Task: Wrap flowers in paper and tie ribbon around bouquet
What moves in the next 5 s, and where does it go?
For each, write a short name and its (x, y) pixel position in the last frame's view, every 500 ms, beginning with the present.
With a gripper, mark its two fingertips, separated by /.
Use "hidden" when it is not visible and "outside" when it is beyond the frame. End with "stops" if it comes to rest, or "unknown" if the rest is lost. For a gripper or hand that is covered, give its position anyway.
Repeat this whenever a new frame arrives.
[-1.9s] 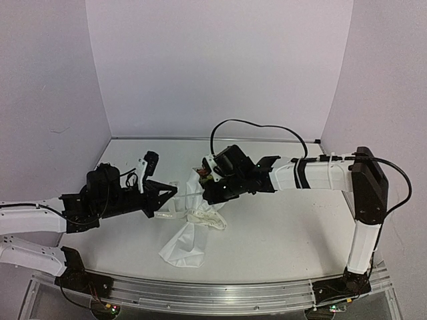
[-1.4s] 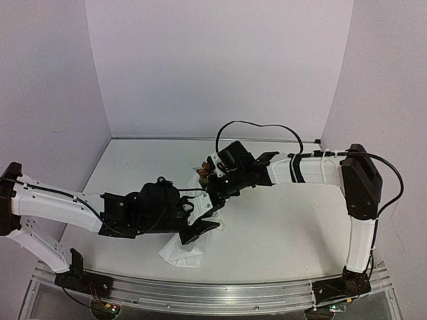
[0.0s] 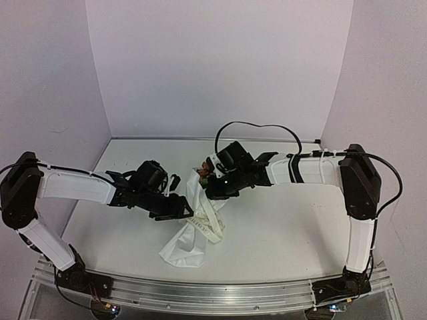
cream printed ribbon: (204, 220) (204, 220) (204, 221) (204, 221) (204, 222) (204, 224) (203, 227) stops
left gripper: (193, 215)/(192, 212) (192, 217)/(191, 214) (190, 219)/(189, 217) (193, 221)/(189, 217) (192, 218)/(191, 215) (210, 231)/(210, 228) (208, 217)/(208, 213) (201, 198)/(199, 195) (202, 200)/(201, 197) (198, 203)/(197, 200) (193, 210)/(193, 208)
right gripper: (206, 194)/(206, 191) (206, 194)/(206, 191) (206, 194)/(206, 191) (206, 194)/(206, 191) (206, 194)/(206, 191) (206, 194)/(206, 191) (204, 194)/(204, 191) (200, 193)/(200, 190) (198, 192)/(198, 189) (201, 195)/(201, 192) (204, 207)/(204, 204)

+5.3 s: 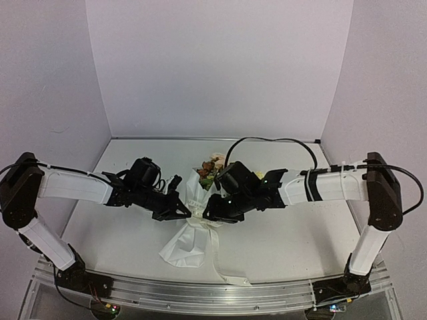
left gripper: (191, 215)/(191, 213) (192, 215)/(192, 213) (193, 215)/(193, 213) (200, 217)/(199, 215) (214, 222)/(214, 220) (208, 217)/(208, 214) (205, 224)/(205, 222) (203, 225)/(203, 223) (204, 225)/(204, 223) (203, 224)/(203, 222) (199, 218)/(199, 216)
right gripper: (203, 217)/(204, 214) (203, 217)/(204, 215) (202, 218)/(204, 215) (206, 221)/(207, 217) (217, 225)/(215, 219) (216, 221)/(214, 215) (213, 221)/(211, 215) (212, 223)/(210, 218) (214, 226)/(212, 221) (215, 225)/(214, 221) (217, 215)/(217, 212)

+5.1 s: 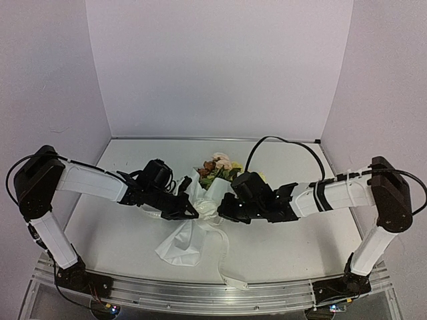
left gripper: (199, 217)/(198, 215) (197, 210)/(196, 208) (189, 213)/(194, 208) (192, 204)/(194, 200) (194, 198)/(194, 194) (196, 197)/(195, 194) (195, 192)/(194, 190) (194, 191)/(193, 189) (192, 189)/(192, 187) (191, 186)/(190, 184) (189, 183)/(188, 181)
right gripper: (218, 213)/(218, 210) (210, 199)/(209, 196) (199, 193)/(199, 189) (195, 190)/(194, 187) (191, 189)/(191, 186) (189, 188)/(190, 185) (188, 190)/(191, 186) (190, 208)/(191, 204) (194, 218)/(194, 215) (200, 222)/(200, 219) (206, 226)/(206, 223)

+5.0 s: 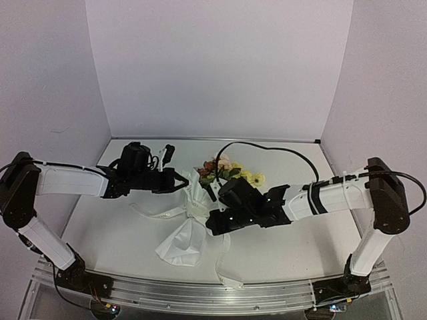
left gripper: (189, 183)/(188, 181) (177, 194)/(177, 192) (164, 210)/(164, 208) (167, 216)/(167, 213) (183, 214)/(184, 211) (196, 213)/(198, 210) (196, 215)/(198, 212) (196, 217)/(198, 214) (195, 214)/(198, 211) (197, 208)/(200, 205) (196, 208)/(200, 205)
right gripper: (206, 226)/(206, 223) (217, 236)/(216, 233) (214, 232)/(213, 230) (210, 232)/(209, 229) (208, 233)/(208, 230) (207, 233)/(206, 230) (207, 233)/(207, 230) (207, 233)/(207, 230) (209, 230)/(209, 227) (205, 218)/(204, 215) (200, 211)/(200, 208)

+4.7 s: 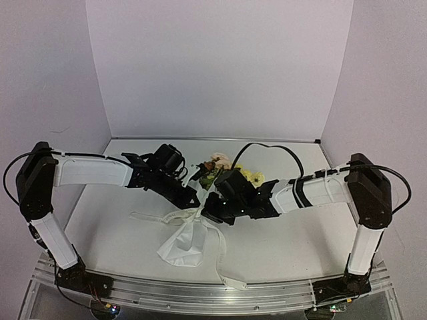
cream printed ribbon: (197, 229) (196, 228) (192, 227) (191, 225) (190, 223) stops
left gripper: (197, 207)/(200, 204) (196, 209)/(199, 205) (197, 208)/(200, 203) (197, 208)/(200, 204) (186, 186)/(186, 183) (184, 197)/(186, 194) (187, 204)/(188, 201) (184, 196)/(185, 193) (181, 187)/(181, 184) (179, 198)/(183, 193) (184, 201)/(186, 198)
right gripper: (201, 214)/(202, 211) (199, 209)/(199, 206) (198, 208)/(199, 202) (196, 204)/(198, 198) (191, 201)/(193, 197) stops

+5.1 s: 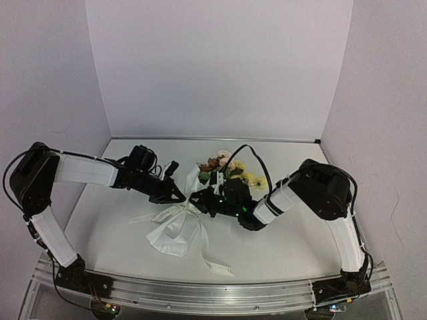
left gripper: (185, 201)/(186, 199) (186, 200)/(187, 198) (187, 200)/(188, 198) (187, 200)/(188, 197) (187, 201)/(188, 197) (187, 200)/(189, 197) (190, 201)/(192, 197) (190, 197)/(193, 194) (189, 192)/(192, 189) (186, 183)/(187, 180) (182, 186)/(183, 184)

